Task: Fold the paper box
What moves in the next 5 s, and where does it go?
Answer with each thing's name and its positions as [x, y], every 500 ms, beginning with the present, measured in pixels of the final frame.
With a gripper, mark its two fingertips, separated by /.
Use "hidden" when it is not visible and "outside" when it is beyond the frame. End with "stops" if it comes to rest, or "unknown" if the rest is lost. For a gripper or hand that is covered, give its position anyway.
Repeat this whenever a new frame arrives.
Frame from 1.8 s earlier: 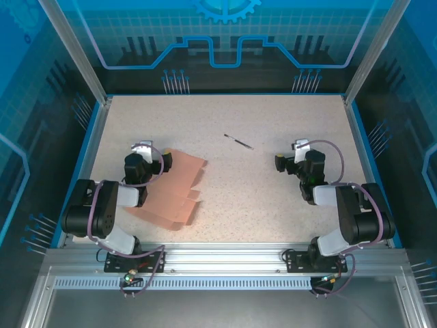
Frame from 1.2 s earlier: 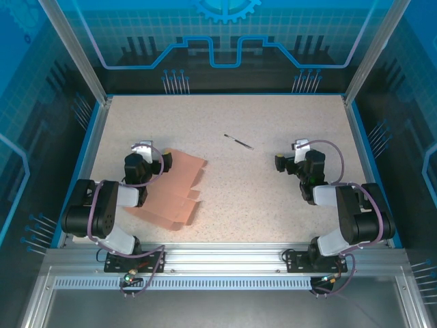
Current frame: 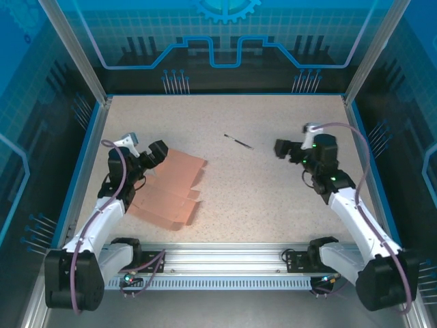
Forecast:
salmon cardboard box blank: [167, 189] [167, 189] [167, 189] [167, 189] [192, 165] [211, 146] [213, 145] [214, 143] [216, 141] [222, 136] [226, 130]
robot's left gripper: [146, 153]/[163, 143] [155, 176]/[171, 164] [159, 187]/[173, 173] [155, 183]/[170, 171] [168, 167]/[185, 162] [179, 121]/[199, 132] [190, 104]/[203, 125] [198, 109]/[202, 119] [199, 116]/[200, 117] [197, 115]/[197, 115] [195, 112]/[196, 112]
robot's right gripper: [280, 141]/[303, 143] [213, 188]/[230, 183] [195, 207]/[206, 205] [197, 205]/[200, 204] [217, 174]/[217, 174] [244, 151]/[244, 151] [250, 144]/[250, 144] [254, 138]/[254, 138] [255, 129]/[261, 121] [264, 133]/[276, 127] [258, 134]/[269, 131]

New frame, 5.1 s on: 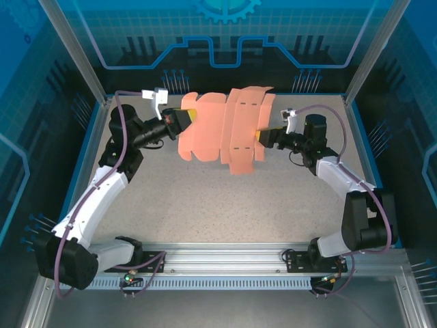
salmon cardboard box blank: [226, 128] [224, 128] [222, 134] [225, 148] [217, 163] [216, 169] [215, 176] [216, 178] [218, 178] [220, 178] [221, 180]
robot's left gripper: [195, 111]/[195, 111] [192, 114]/[192, 114] [184, 130]/[189, 130] [163, 134]/[178, 134] [178, 136]/[194, 148] [192, 145]/[202, 161] [200, 154]/[202, 157] [202, 153]/[202, 153] [206, 150]/[206, 150] [205, 147]/[205, 147] [204, 146]/[206, 146]
robot's right gripper: [257, 133]/[267, 131] [260, 132]/[261, 132] [261, 130]/[261, 130] [257, 143]/[257, 143] [246, 155]/[246, 155] [243, 159]/[243, 159] [244, 161]/[244, 161] [246, 156]/[246, 156] [245, 153]/[245, 153] [243, 151]/[243, 150] [243, 156]/[243, 156]

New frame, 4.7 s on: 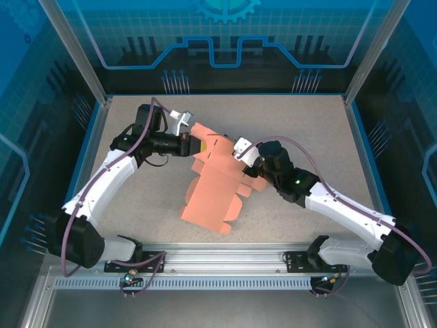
salmon cardboard box blank: [221, 178] [222, 182] [224, 184] [229, 179] [228, 183] stops
robot's left gripper: [205, 147]/[205, 147] [202, 146]/[207, 147] [191, 142]/[200, 141] [207, 158]/[216, 157] [223, 179]/[232, 179] [221, 184]/[229, 184] [222, 182]/[229, 182] stops
robot's right gripper: [243, 150]/[244, 149] [244, 165]/[244, 164] [249, 164]/[250, 164] [256, 160]/[256, 160] [255, 166]/[255, 166] [255, 167]/[255, 167] [254, 166]/[255, 166] [246, 166]/[246, 166] [236, 171]/[237, 171] [241, 166]/[242, 166] [243, 165]/[243, 165]

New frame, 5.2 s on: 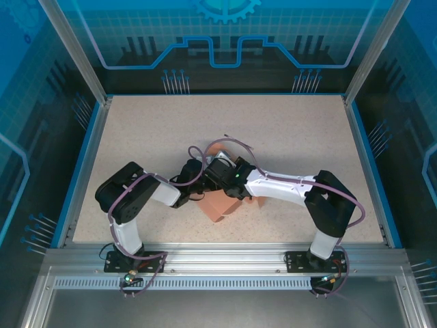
robot's left gripper: [223, 179]/[229, 178] [223, 179]/[229, 178] [223, 180]/[229, 179] [214, 177]/[223, 176] [200, 163]/[211, 163] [207, 155]/[219, 157] [207, 154]/[217, 155] [204, 148]/[214, 151] [201, 147]/[211, 151] [202, 137]/[212, 141] [207, 138]/[214, 142]
robot's right gripper: [243, 165]/[243, 165] [243, 165]/[244, 165] [242, 166]/[242, 165] [245, 162]/[245, 162] [252, 158]/[252, 157] [248, 158]/[248, 158] [248, 160]/[248, 160] [244, 152]/[244, 152] [239, 153]/[239, 153] stops

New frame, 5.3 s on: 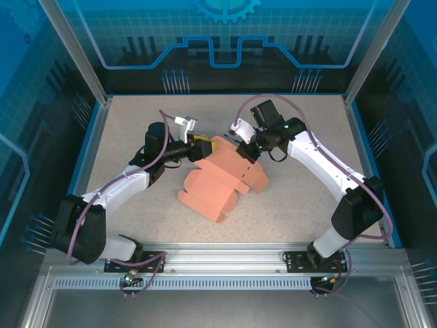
salmon cardboard box blank: [221, 178] [218, 177] [218, 178] [221, 174] [221, 172] [221, 172] [220, 172] [220, 171] stops
robot's left gripper: [210, 141]/[216, 144] [216, 146]/[222, 149] [216, 146]/[223, 149] [205, 152]/[214, 157] [196, 153]/[208, 159] [195, 151]/[207, 158] [193, 149]/[205, 155] [194, 149]/[205, 155] [198, 152]/[207, 157] [200, 156]/[209, 161] [197, 154]/[207, 160]

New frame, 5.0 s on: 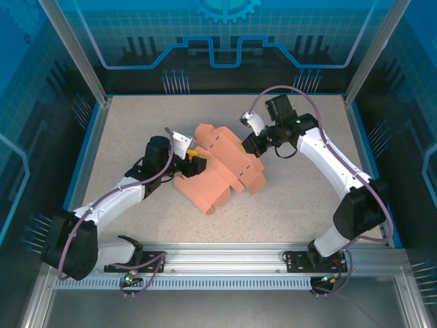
salmon cardboard box blank: [219, 168] [219, 168] [219, 169] [218, 169] [220, 168] [225, 168] [228, 171] [230, 177] stops
robot's left gripper: [197, 154]/[207, 160] [192, 149]/[205, 156] [200, 154]/[210, 161] [208, 160]/[216, 167] [209, 160]/[218, 167] [206, 159]/[217, 167] [190, 152]/[202, 157] [174, 152]/[188, 153] [174, 153]/[188, 153] [176, 156]/[189, 156] [179, 156]/[192, 155]

